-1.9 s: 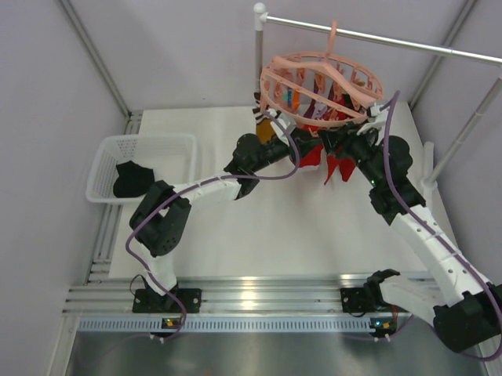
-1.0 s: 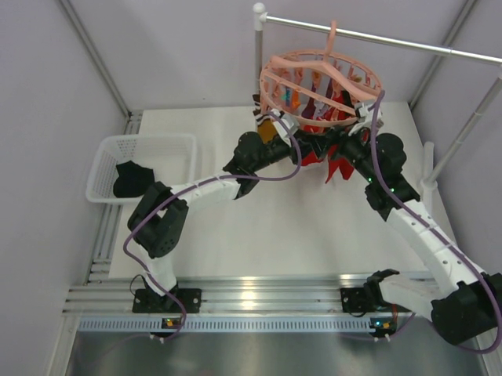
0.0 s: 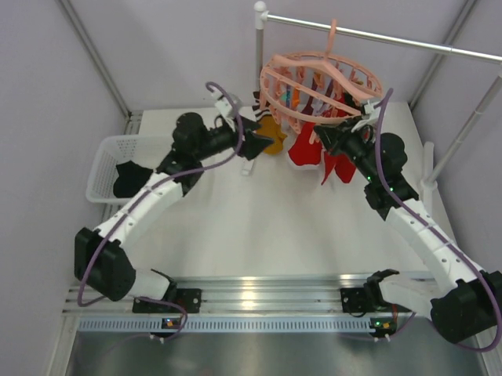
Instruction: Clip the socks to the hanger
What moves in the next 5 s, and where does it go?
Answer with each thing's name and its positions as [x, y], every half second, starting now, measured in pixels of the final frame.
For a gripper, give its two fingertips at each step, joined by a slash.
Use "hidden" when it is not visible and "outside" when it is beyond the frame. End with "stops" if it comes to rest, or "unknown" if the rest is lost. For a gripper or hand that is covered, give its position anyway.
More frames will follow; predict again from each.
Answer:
black sock: [135, 180] [135, 180] [135, 180] [148, 164] [155, 152] [161, 156] [161, 162] [150, 166] [153, 169] stops
black sock: [132, 177] [132, 177] [132, 177] [141, 171] [145, 169] stops
robot's left gripper: [262, 126]/[274, 139] [142, 139]/[157, 141] [140, 182]/[151, 183] [152, 175]/[152, 175] [158, 148]/[158, 148] [162, 153]/[162, 153] [161, 161]/[161, 160] [142, 170]/[148, 168] [138, 154]/[149, 156] [148, 150]/[156, 159] [153, 162]/[156, 166]

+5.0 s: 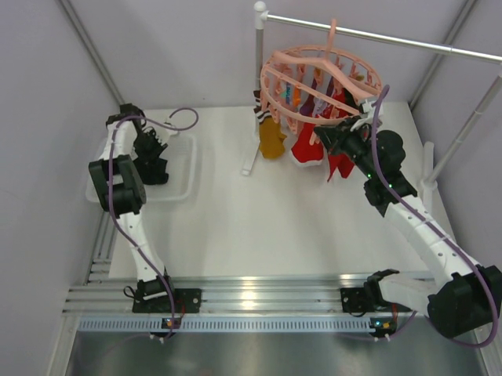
black sock: [154, 169] [165, 170] [168, 171] [161, 174] [161, 177] [161, 176] [162, 174] [172, 157] [187, 132] [234, 142] [266, 148]
robot's left gripper: [154, 162]/[155, 165] [164, 159]/[164, 159] [171, 159]/[171, 159] [160, 163]/[165, 165] [163, 148]/[166, 159] [175, 161]/[175, 173] [179, 172]/[179, 172] [177, 141]/[177, 141] [190, 112]/[190, 112] [274, 143]/[274, 143] [300, 140]/[300, 140]

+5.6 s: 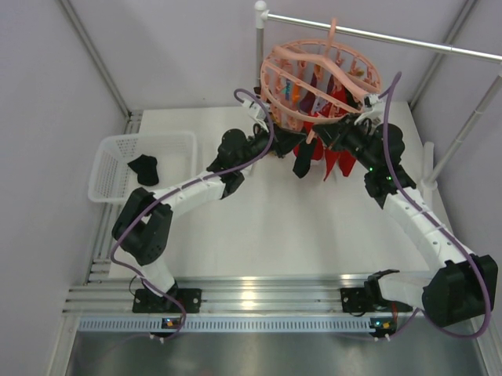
black sock: [304, 155] [305, 154] [321, 155] [331, 152] [331, 156] [324, 158] [323, 161] hidden [329, 159] [333, 158] [334, 156]
red sock: [339, 154] [341, 151] [348, 146] [356, 145] [360, 147] [353, 147] [361, 139] [363, 137] [361, 138] [360, 139] [355, 142]
robot's left gripper: [306, 135]/[306, 135] [308, 132]/[308, 132] [299, 141]/[306, 146] [273, 141]/[286, 155] [216, 125]/[238, 132] [207, 131]/[230, 136] [206, 135]/[229, 138] [209, 139]/[231, 141] [229, 141]/[246, 151] [176, 126]/[193, 128] [140, 176]/[154, 172]
robot's right gripper: [316, 125]/[316, 125] [312, 125]/[319, 125] [319, 122]/[328, 123] [325, 125]/[344, 125] [341, 135]/[368, 126] [321, 143]/[346, 132] [295, 140]/[322, 132] [301, 128]/[318, 125] [309, 124]/[310, 124] [313, 124]/[314, 124] [314, 125]/[315, 125]

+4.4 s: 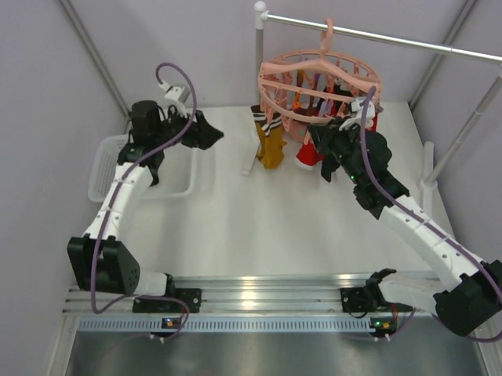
black sock: [333, 159] [333, 157] [334, 154] [333, 156] [340, 159] [339, 158] [343, 155] [342, 157] [344, 153] stops
black sock: [144, 170] [144, 170] [144, 170] [149, 167] [155, 160] [178, 150] [163, 166] [151, 168] [149, 175] stops
red sock: [362, 137] [355, 143] [358, 141] [354, 143] [355, 143] [352, 146] [353, 143] [351, 144] [349, 140] stops
robot's left gripper: [205, 128]/[222, 133] [140, 168]/[153, 164] [142, 184]/[155, 181] [155, 178]/[155, 178] [157, 155]/[157, 155] [169, 141]/[169, 141] [151, 161]/[151, 161] [134, 172]/[134, 172] [116, 181]/[123, 184] [138, 153]/[147, 158] [157, 164]/[165, 168]
robot's right gripper: [311, 124]/[312, 124] [314, 125]/[315, 125] [316, 125]/[317, 125] [313, 127]/[314, 127] [320, 130]/[321, 130] [324, 132]/[325, 132] [329, 131]/[330, 131] [331, 131]/[332, 131] stops

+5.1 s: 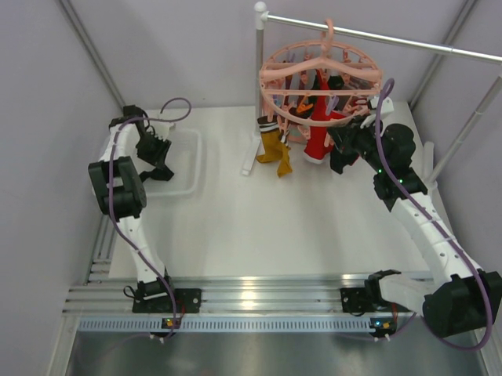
black sock: [149, 175] [154, 175] [161, 172] [179, 149] [258, 162] [306, 180] [312, 167] [315, 165] stops
robot's left gripper: [156, 165]/[164, 169] [160, 176]/[164, 178] [169, 173]/[169, 173] [178, 136]/[178, 136] [264, 153]/[264, 153] [311, 175]/[311, 175] [316, 160]/[316, 160] [318, 156]/[318, 156] [318, 156]/[318, 156] [317, 157]/[317, 157] [319, 153]/[319, 153]

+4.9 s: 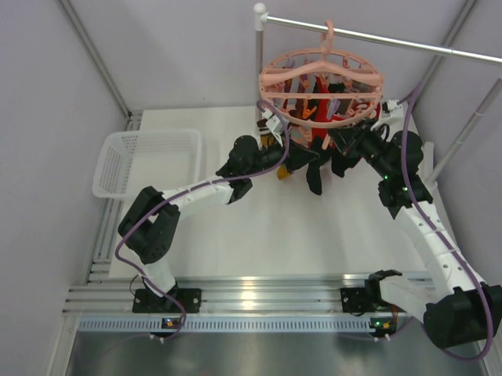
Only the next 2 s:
red sock: [351, 142] [352, 142] [355, 140] [365, 134] [366, 133]
robot's left gripper: [319, 154]/[319, 154] [322, 150]/[322, 150] [321, 145]/[325, 149] [304, 147]/[314, 159] [252, 140]/[273, 155]
robot's right gripper: [331, 129]/[332, 129] [329, 129]/[331, 129] [323, 132]/[334, 132] [336, 130]/[356, 132] [344, 146]/[370, 143]

